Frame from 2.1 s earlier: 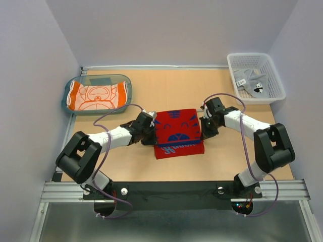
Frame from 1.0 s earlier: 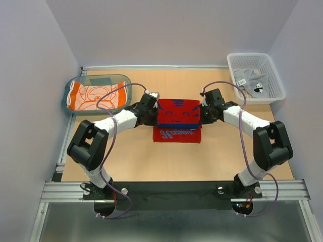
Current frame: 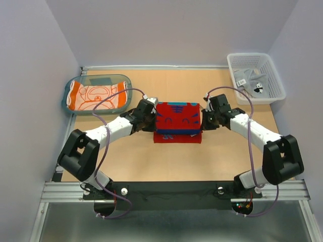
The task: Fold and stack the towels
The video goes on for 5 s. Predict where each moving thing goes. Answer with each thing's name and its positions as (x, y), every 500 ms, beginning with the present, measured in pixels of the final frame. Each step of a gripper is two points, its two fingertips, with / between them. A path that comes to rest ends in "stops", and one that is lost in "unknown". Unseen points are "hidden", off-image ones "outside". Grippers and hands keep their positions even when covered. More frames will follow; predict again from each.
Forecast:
robot's left gripper: (155, 128)/(155, 128) (158, 137)/(158, 137) (157, 141)/(167, 142) (154, 140)/(164, 139) (154, 143)/(163, 140) (156, 143)/(162, 141) (155, 143)/(161, 141) (155, 143)/(160, 141) (156, 143)/(156, 142) (154, 137)/(154, 137) (151, 105)/(151, 105)
robot's right gripper: (202, 129)/(202, 129) (202, 133)/(203, 133) (201, 132)/(203, 132) (201, 134)/(206, 135) (200, 142)/(205, 145) (202, 143)/(202, 143) (202, 143)/(202, 143) (202, 143)/(202, 143) (202, 142)/(202, 142) (202, 136)/(202, 136) (203, 101)/(203, 101)

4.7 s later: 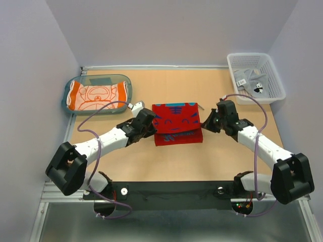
red and blue tiger towel: (177, 124) (178, 117) (177, 110) (177, 115) (177, 120) (178, 126) (178, 125) (178, 127) (179, 130) stops
robot's left gripper: (154, 129)/(154, 129) (152, 89)/(152, 89) (153, 79)/(153, 79) (152, 106)/(152, 106) (156, 125)/(156, 125) (155, 137)/(155, 137) (156, 130)/(156, 130) (157, 136)/(157, 136) (157, 147)/(157, 147) (160, 135)/(160, 135) (158, 143)/(158, 143)
robot's right gripper: (202, 125)/(202, 125) (202, 82)/(202, 82) (201, 75)/(201, 75) (202, 102)/(202, 102) (204, 119)/(204, 119) (204, 133)/(204, 133) (204, 128)/(204, 128) (205, 132)/(205, 132) (206, 146)/(206, 146) (207, 133)/(207, 133) (208, 141)/(208, 141)

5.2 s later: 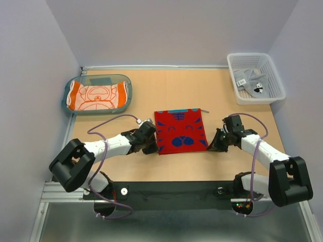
robot's left gripper: (158, 150)/(158, 150) (155, 151)/(162, 149) (159, 120)/(164, 119) (156, 116)/(159, 115) (144, 105)/(159, 108) (146, 100)/(159, 106) (154, 103)/(163, 111) (155, 105)/(162, 111) (156, 106)/(162, 111) (156, 108)/(160, 111) (156, 110)/(159, 112)
robot's right gripper: (208, 149)/(208, 149) (207, 147)/(212, 150) (202, 113)/(205, 114) (197, 110)/(199, 111) (200, 104)/(205, 104) (194, 106)/(198, 103) (195, 109)/(197, 107) stops

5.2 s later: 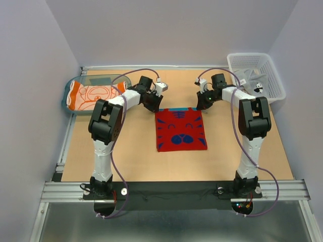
red and blue tiger towel: (181, 130) (180, 128) (182, 124) (184, 125) (187, 129) (187, 131) (188, 132) stops
robot's left gripper: (156, 110)/(159, 112) (158, 110)/(158, 110) (156, 108)/(156, 108) (159, 113)/(159, 113) (165, 125)/(165, 125) (165, 128)/(165, 128) (167, 134)/(167, 134) (168, 138)/(168, 138) (167, 139)/(167, 139) (166, 140)/(168, 141) (166, 130)/(175, 133)
robot's right gripper: (196, 109)/(196, 109) (197, 106)/(197, 106) (197, 97)/(197, 97) (202, 103)/(202, 103) (205, 109)/(205, 109) (207, 116)/(207, 116) (208, 121)/(208, 121) (209, 126)/(209, 126) (209, 126)/(209, 126) (209, 132)/(209, 132) (203, 123)/(207, 124)

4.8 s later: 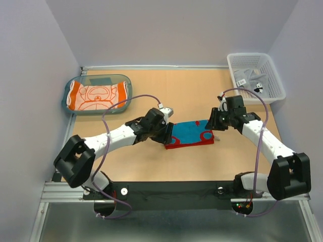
red and blue tiger towel: (189, 134) (188, 134) (189, 135) (189, 136) (186, 137) (184, 138) (184, 138) (181, 138) stops
robot's left gripper: (163, 138)/(172, 141) (174, 132)/(180, 133) (169, 145)/(172, 146) (169, 146)/(171, 146) (165, 146)/(171, 145) (175, 121)/(184, 120) (168, 128)/(173, 127) (159, 122)/(168, 120) (163, 133)/(167, 132) (157, 134)/(165, 131) (122, 116)/(136, 109)
robot's right gripper: (204, 127)/(208, 128) (203, 128)/(206, 129) (208, 136)/(213, 138) (207, 135)/(210, 136) (208, 136)/(212, 138) (196, 114)/(200, 117) (196, 123)/(200, 126) (198, 113)/(203, 114) (187, 126)/(191, 126) (192, 126)/(197, 126) (167, 133)/(176, 128)

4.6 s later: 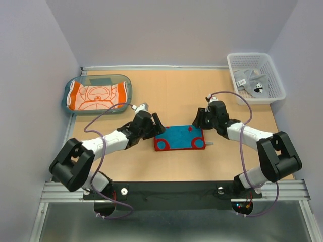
red and blue tiger towel: (180, 138) (179, 138) (178, 138) (177, 139) (179, 138) (181, 136) (179, 136) (178, 136) (176, 136) (154, 110) (123, 92)
robot's left gripper: (153, 132)/(164, 128) (115, 118)/(129, 111) (115, 127)/(128, 121) (115, 126)/(129, 120) (118, 128)/(131, 122) (138, 139)/(149, 132) (150, 138)/(160, 129) (155, 139)/(162, 132) (158, 137)/(158, 137) (141, 106)/(142, 106) (105, 81)/(105, 81)
robot's right gripper: (191, 123)/(198, 124) (159, 137)/(168, 132) (152, 150)/(157, 145) (152, 152)/(157, 147) (158, 148)/(158, 148) (159, 141)/(159, 141) (159, 142)/(159, 142) (158, 141)/(158, 141) (158, 142)/(158, 142) (157, 142)/(171, 134) (166, 144)/(181, 136)

